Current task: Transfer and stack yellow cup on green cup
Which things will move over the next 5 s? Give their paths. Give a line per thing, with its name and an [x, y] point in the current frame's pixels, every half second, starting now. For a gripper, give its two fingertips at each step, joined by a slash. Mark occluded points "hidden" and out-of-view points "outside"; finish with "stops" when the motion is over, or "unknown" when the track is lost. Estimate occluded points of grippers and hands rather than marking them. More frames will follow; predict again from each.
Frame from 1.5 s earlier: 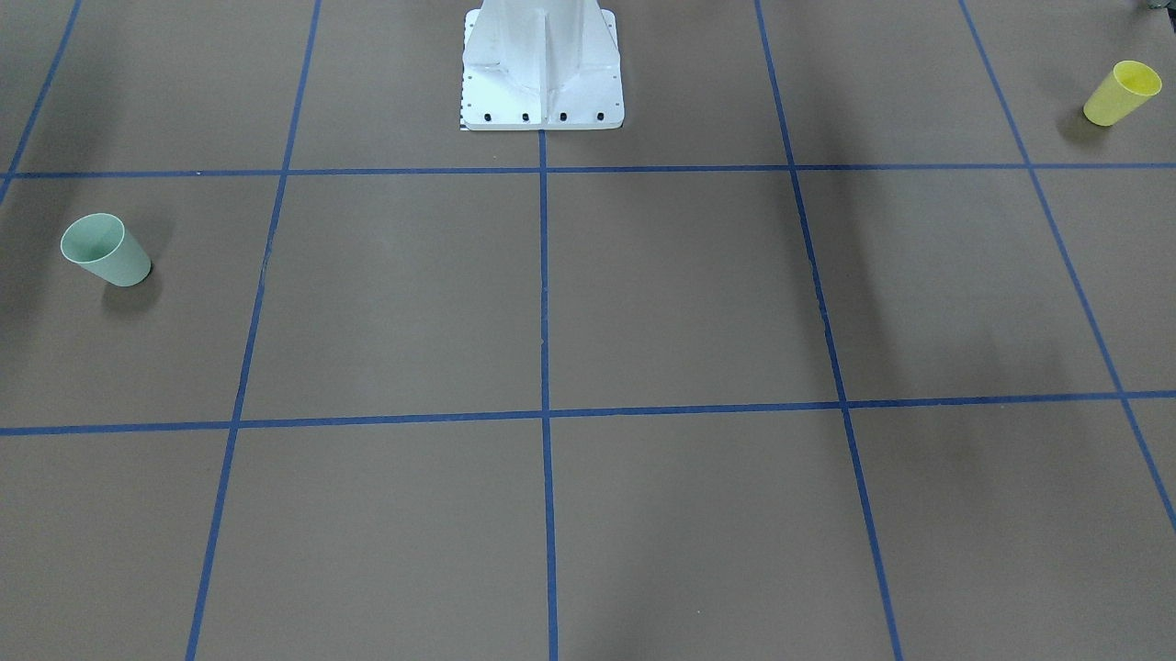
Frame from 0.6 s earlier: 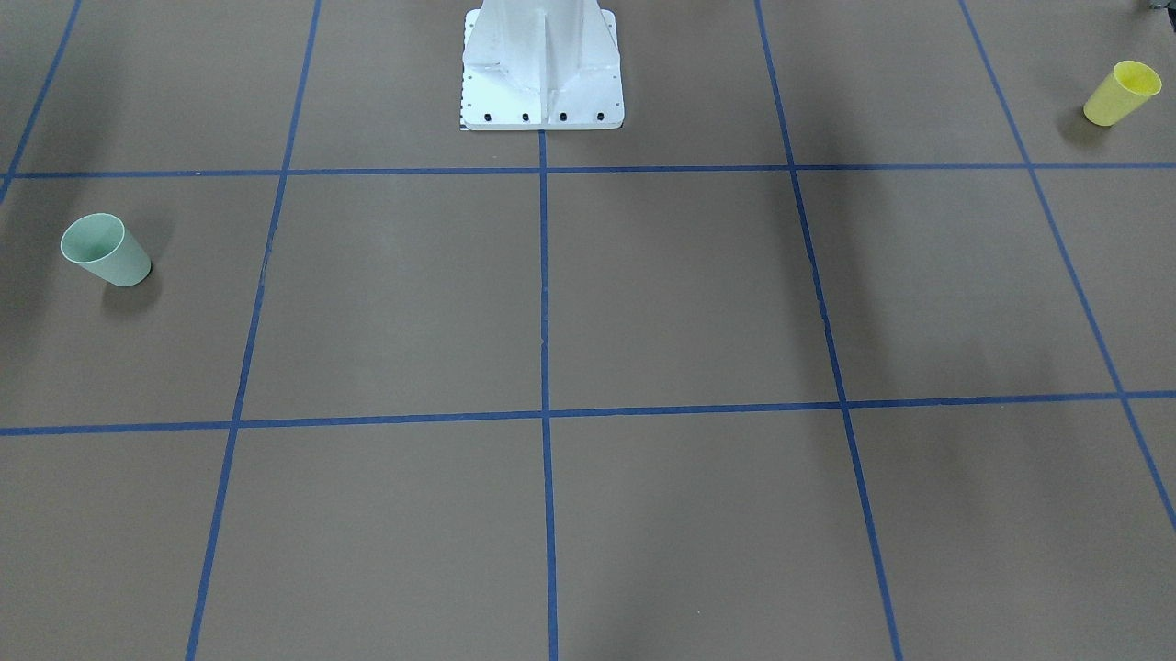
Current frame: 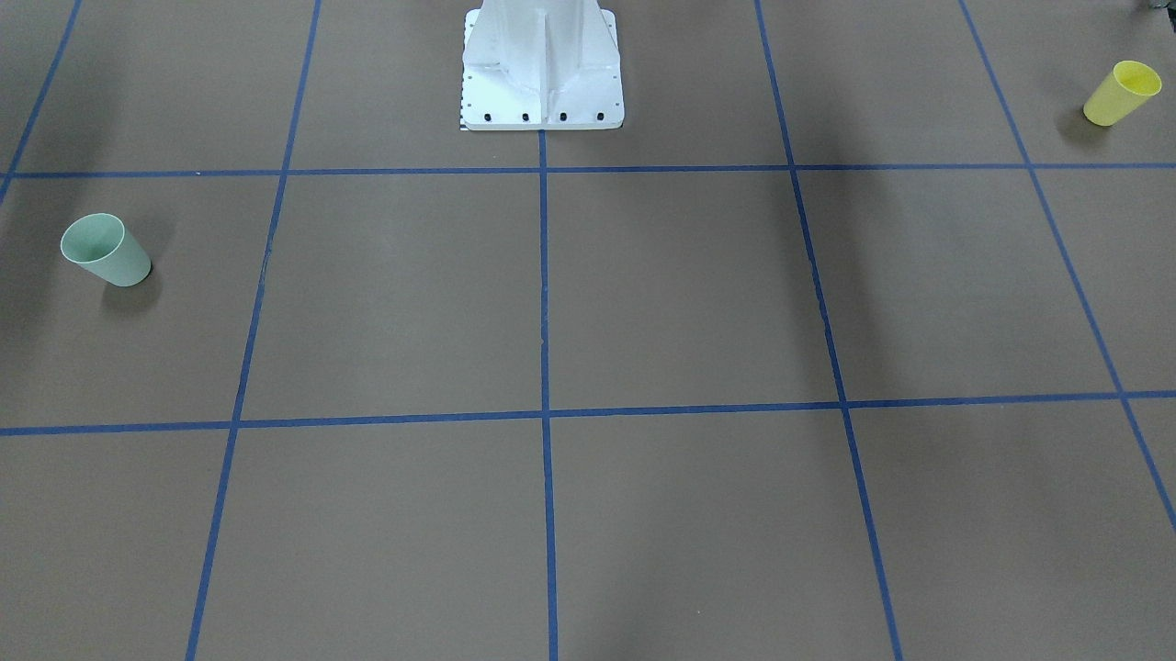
robot's left gripper: outside outside outside outside outside outside outside outside [1126, 61]/[1169, 99] [1104, 75]/[1149, 109] [1104, 89]/[1147, 123]

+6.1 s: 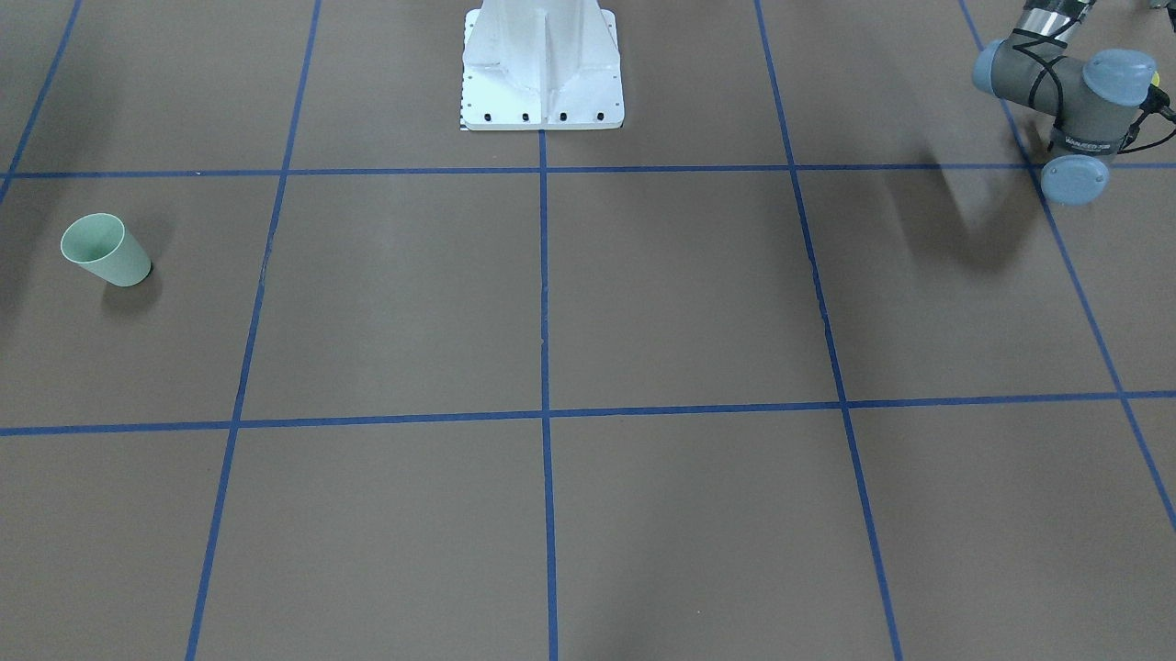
robot's left gripper: [1079, 81]/[1121, 111] [1091, 69]/[1134, 97] [1101, 61]/[1144, 90] [1112, 57]/[1154, 86] [1117, 55]/[1159, 82] [1125, 55]/[1156, 76] outside outside outside outside outside

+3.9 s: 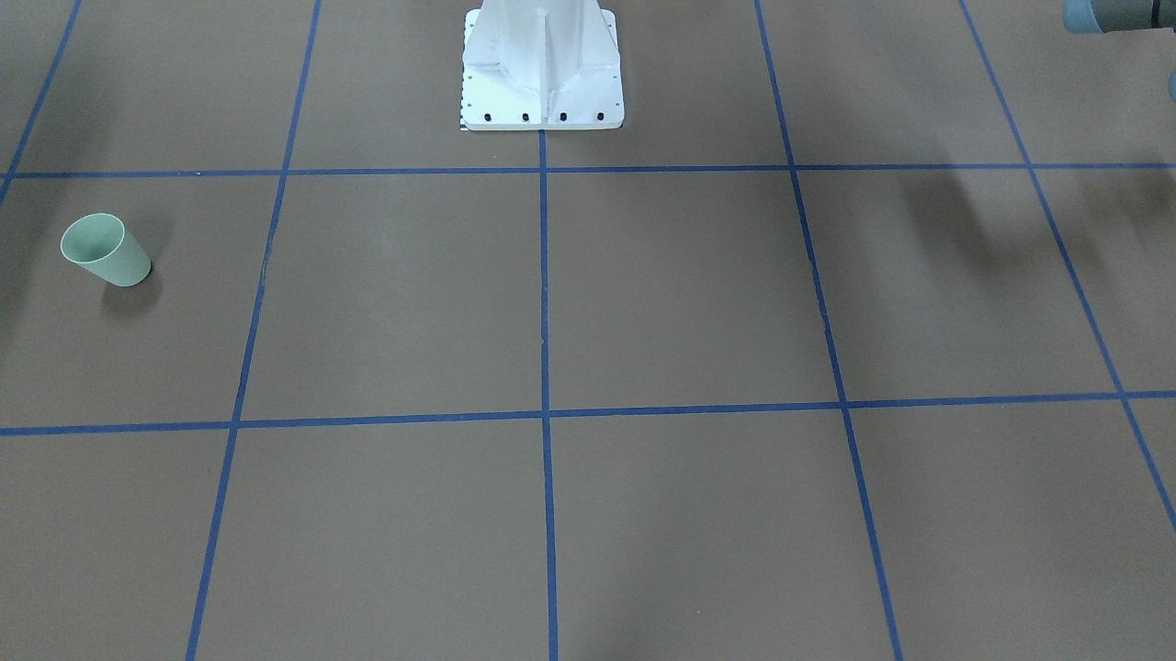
yellow cup: hidden hidden hidden hidden [1136, 433] [949, 356] [733, 265] [598, 209] stops
robot's left gripper: outside outside outside outside outside/[1168, 461] [887, 405]/[821, 382] [643, 306]/[595, 263] [586, 252]/[557, 204] [585, 259]/[558, 211] stops
robot's right gripper: outside outside outside outside outside outside [5, 308]/outside [231, 288]/[155, 359] [405, 230]/[337, 284] [491, 166]/[422, 210] [540, 179]/[465, 215]

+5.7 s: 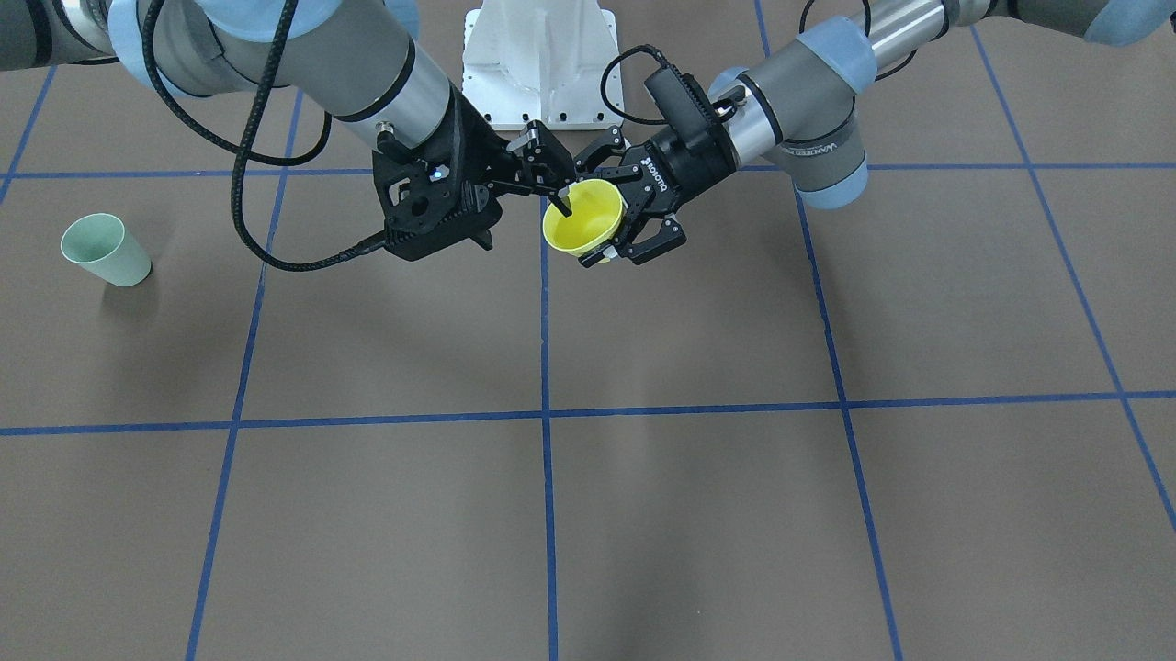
yellow cup: [592, 215] [590, 211] [590, 209] [590, 208] [590, 205] [590, 204] [590, 204] [590, 204] [584, 210] [567, 223] [519, 251]
robot's left gripper: [581, 262]/[555, 215] [578, 257]/[552, 210] [578, 255]/[553, 208] [578, 253]/[552, 206] [575, 250]/[550, 202] [573, 247]/[549, 200] [572, 247]/[549, 201] [571, 248]/[547, 200] [581, 252]/[547, 187] stops
robot's right gripper: [564, 210]/[491, 242] [574, 197]/[506, 236] [575, 205]/[510, 242] [571, 212]/[515, 245] [571, 214]/[527, 240] [574, 219]/[542, 238] [576, 220]/[546, 237] [570, 222]/[554, 231] [564, 229]/[557, 233] [547, 244]/[543, 246] [503, 262]/[500, 264]

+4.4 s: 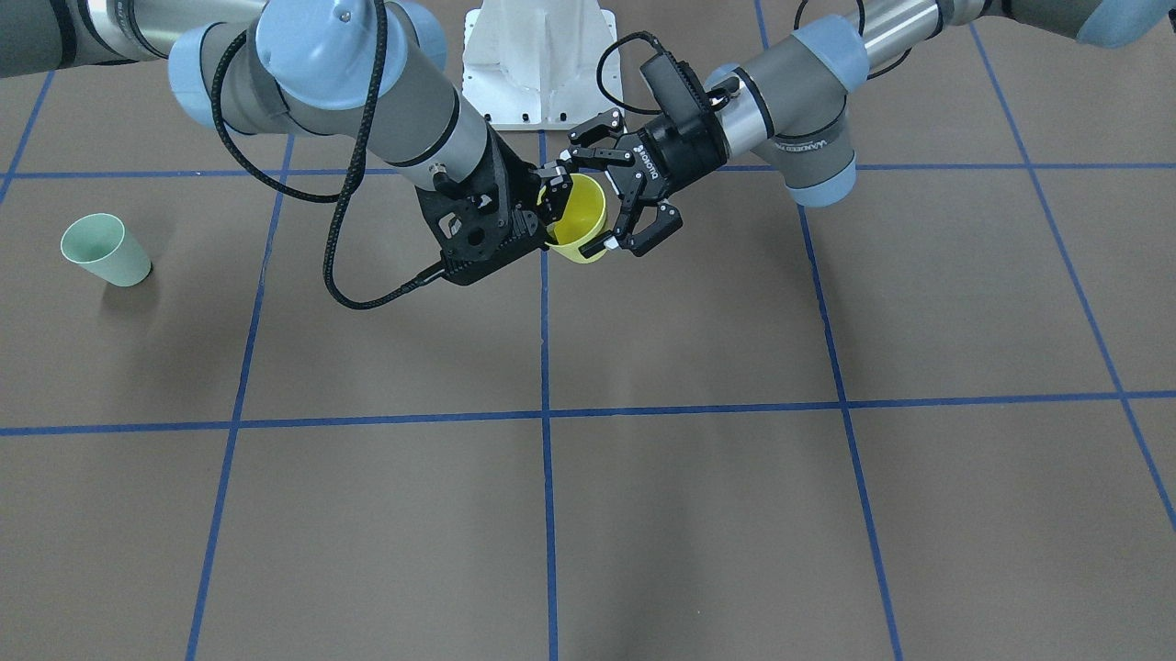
yellow cup: [575, 219] [527, 247] [479, 275] [377, 313] [225, 360] [116, 360] [72, 323] [64, 283] [56, 244] [55, 221] [63, 219]
robot's left gripper: [580, 251]/[547, 187] [581, 251]/[548, 187] [582, 251]/[549, 187] [593, 263]/[554, 199] [732, 357]/[670, 300] [1055, 411]/[969, 365] outside/[1173, 348] outside outside stops
robot's right gripper: [550, 241]/[547, 243] [514, 259]/[511, 260] [454, 288]/[450, 289] [374, 329]/[371, 330] [198, 386]/[194, 387] [72, 374]/[68, 375] [11, 343]/[7, 345] outside [24, 245]/[20, 246] [22, 228]/[18, 229] [42, 224]/[39, 225]

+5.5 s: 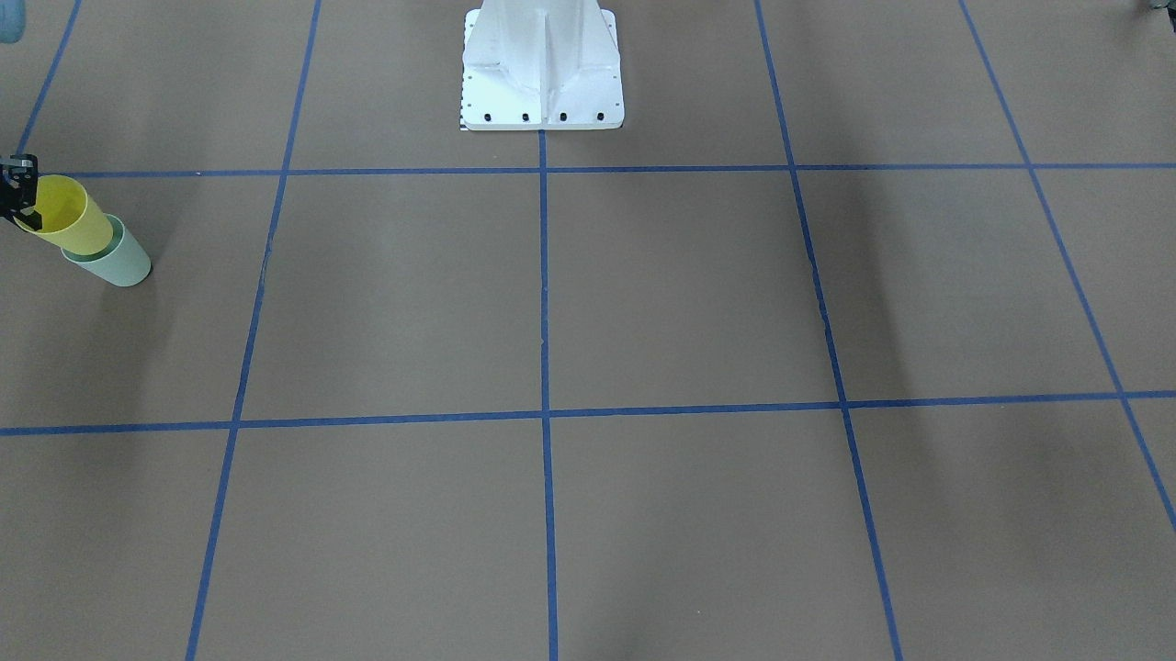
yellow cup: [72, 217] [80, 225] [87, 232] [95, 240] stops
robot's right gripper: [39, 226]/[35, 226] [36, 226]/[32, 227] [48, 225]/[33, 229] [67, 218]/[2, 235] outside outside outside outside stops

